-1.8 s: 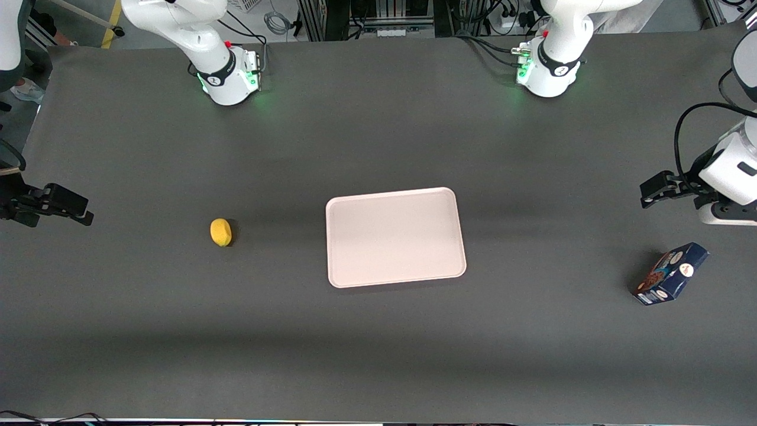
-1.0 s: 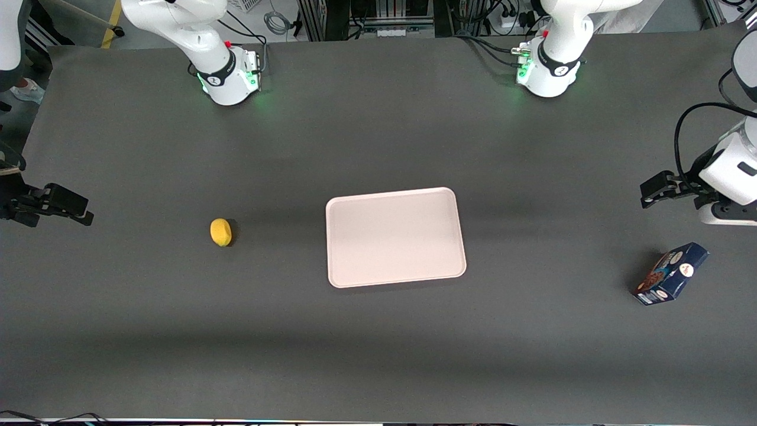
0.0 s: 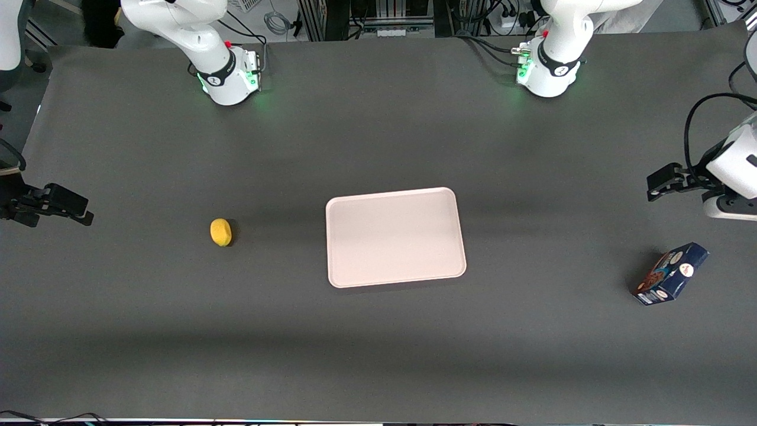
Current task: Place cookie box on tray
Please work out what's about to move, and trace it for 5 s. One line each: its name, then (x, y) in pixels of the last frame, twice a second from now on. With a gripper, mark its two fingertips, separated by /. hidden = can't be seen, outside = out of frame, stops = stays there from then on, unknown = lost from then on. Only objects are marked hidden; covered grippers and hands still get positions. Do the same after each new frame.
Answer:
right gripper: (648, 196)/(648, 181) (675, 196)/(675, 181) (687, 209)/(689, 196) (678, 237)/(685, 229) (671, 247)/(685, 247) (664, 245)/(681, 248) (659, 248)/(679, 253) (655, 251)/(676, 259) (652, 254)/(675, 265) (653, 258)/(673, 268) (660, 260)/(675, 268)

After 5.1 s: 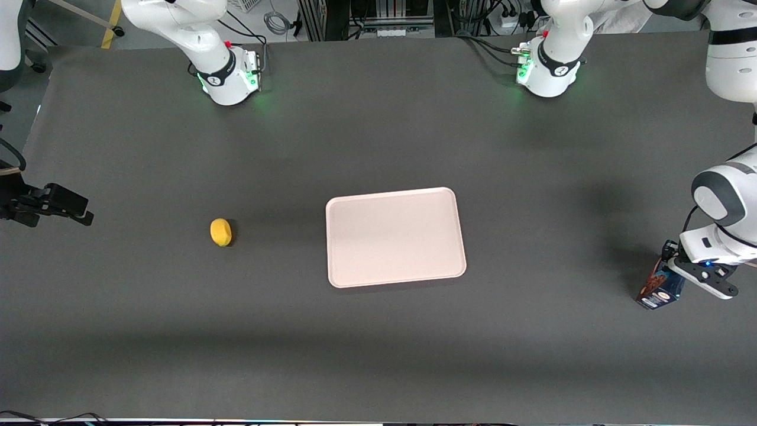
blue cookie box: (668, 276) (682, 282) (745, 249) (672, 228) (581, 209) (482, 193) (450, 192) (437, 199) (432, 208) (435, 213) (438, 218)
right gripper: (662, 260)/(677, 267) (682, 262)/(695, 269) outside outside (572, 195)/(578, 187) (467, 182)/(482, 180) (440, 187)/(455, 184) (428, 196)/(443, 193) (424, 205)/(439, 202) (427, 209)/(442, 207) (429, 214)/(445, 212)

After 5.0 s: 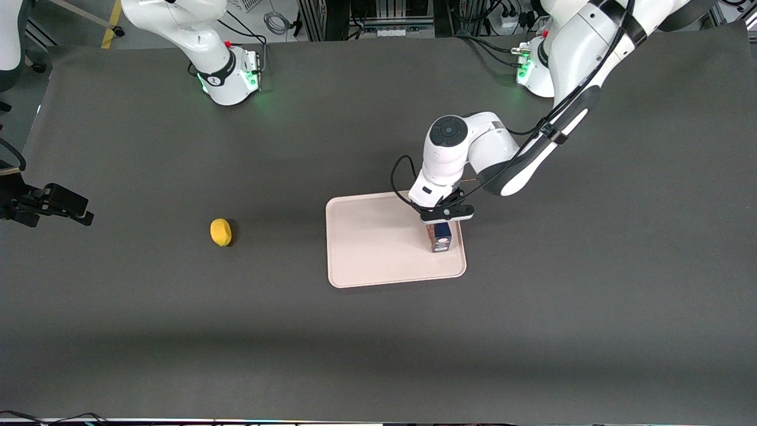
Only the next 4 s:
right gripper: (429, 214)/(445, 212) (425, 215)/(448, 212) (422, 215)/(451, 211) (433, 212)/(463, 208) (491, 214)/(515, 208) (574, 224)/(578, 212) (646, 212)/(645, 197) (653, 189)/(652, 174) (645, 179)/(643, 162)

